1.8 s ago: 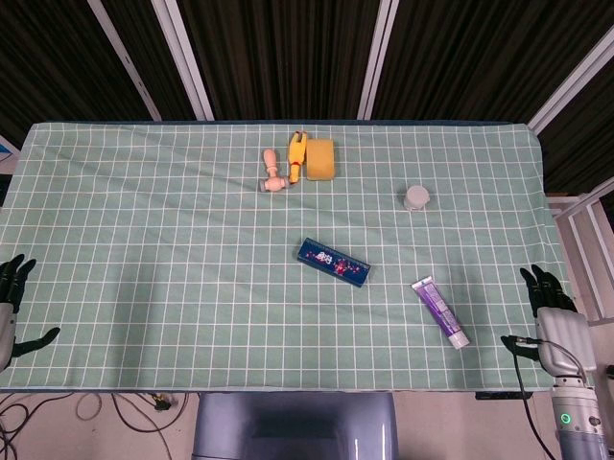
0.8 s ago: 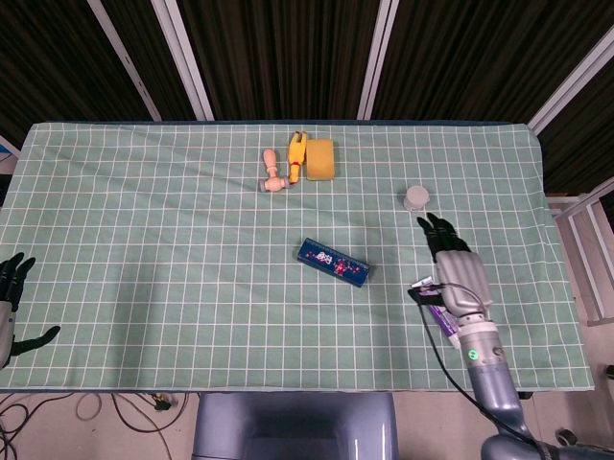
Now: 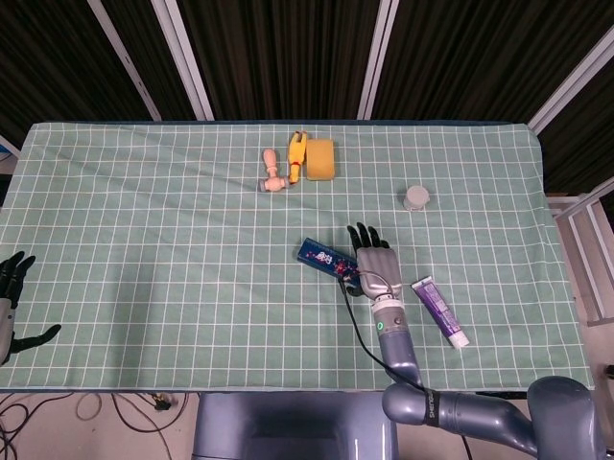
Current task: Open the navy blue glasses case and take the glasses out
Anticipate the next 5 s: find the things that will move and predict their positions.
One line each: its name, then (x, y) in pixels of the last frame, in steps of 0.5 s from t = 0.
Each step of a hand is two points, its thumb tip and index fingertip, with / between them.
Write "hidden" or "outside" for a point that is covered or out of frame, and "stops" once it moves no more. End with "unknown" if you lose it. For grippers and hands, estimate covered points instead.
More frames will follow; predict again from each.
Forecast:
navy blue glasses case: (333, 263) (333, 262) (334, 262) (334, 262) (334, 262) (334, 262) (335, 263) (335, 263) (336, 262) (335, 257) (333, 250)
right robot hand: (343, 279)/(348, 226) (350, 276)/(354, 221) (351, 276)/(354, 218) (336, 277)/(331, 230) (324, 276)/(317, 237) (320, 277)/(313, 242) (319, 278)/(312, 246) (319, 278)/(313, 246) (320, 276)/(314, 245) (321, 263)/(316, 229) (318, 251)/(313, 210)

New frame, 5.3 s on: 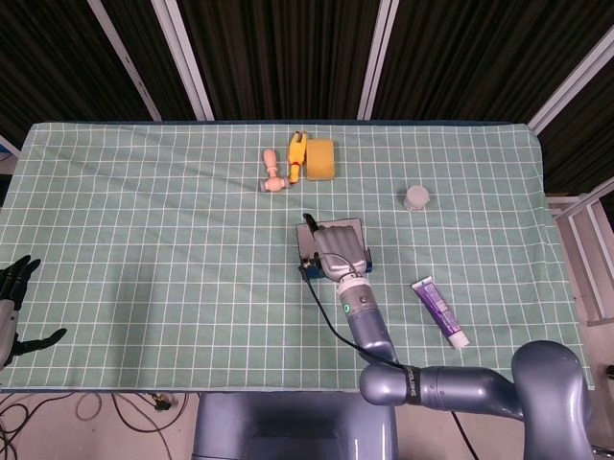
navy blue glasses case: (333, 249) (333, 249) (331, 251) (324, 262) (323, 281) (338, 291) (353, 297) (355, 297) (353, 299) (347, 310) (345, 325)
wire-rimmed glasses: (333, 263) (333, 263) (332, 264) (330, 274) (336, 287) (354, 288) (367, 287) (368, 287) (367, 288) (358, 296) (352, 310)
right robot hand: (316, 259)/(305, 215) (329, 287)/(322, 253) (321, 295)/(314, 265) (324, 308)/(317, 281) (342, 317)/(336, 294) (369, 317)/(365, 296) (382, 310)/(378, 287) (373, 300)/(368, 268) (377, 295)/(377, 261) (364, 307)/(363, 274) (358, 313)/(355, 286)

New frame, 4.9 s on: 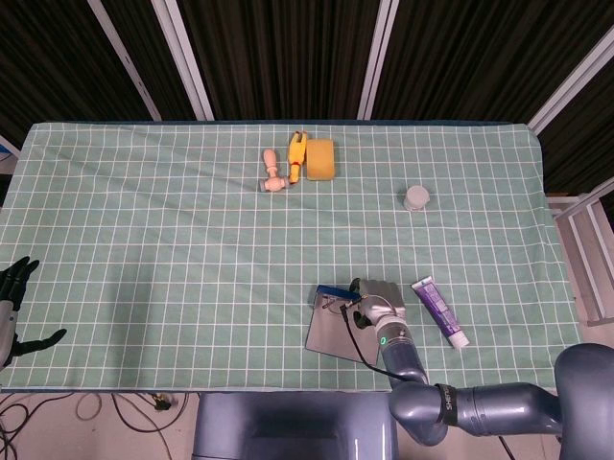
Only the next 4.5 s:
navy blue glasses case: (345, 325) (345, 328) (345, 329) (339, 325) (326, 309) (321, 291) (321, 283) (314, 264) (316, 247) (318, 244)
wire-rimmed glasses: (352, 310) (353, 311) (352, 313) (347, 308) (333, 293) (325, 279) (324, 292) (323, 305) stops
right robot hand: (356, 313)/(352, 286) (366, 311)/(365, 288) (364, 311)/(363, 290) (359, 306)/(358, 285) (348, 294)/(346, 272) (339, 278)/(336, 255) (335, 269)/(332, 244) (328, 251)/(325, 226) (330, 239)/(326, 192) (355, 244)/(353, 191)

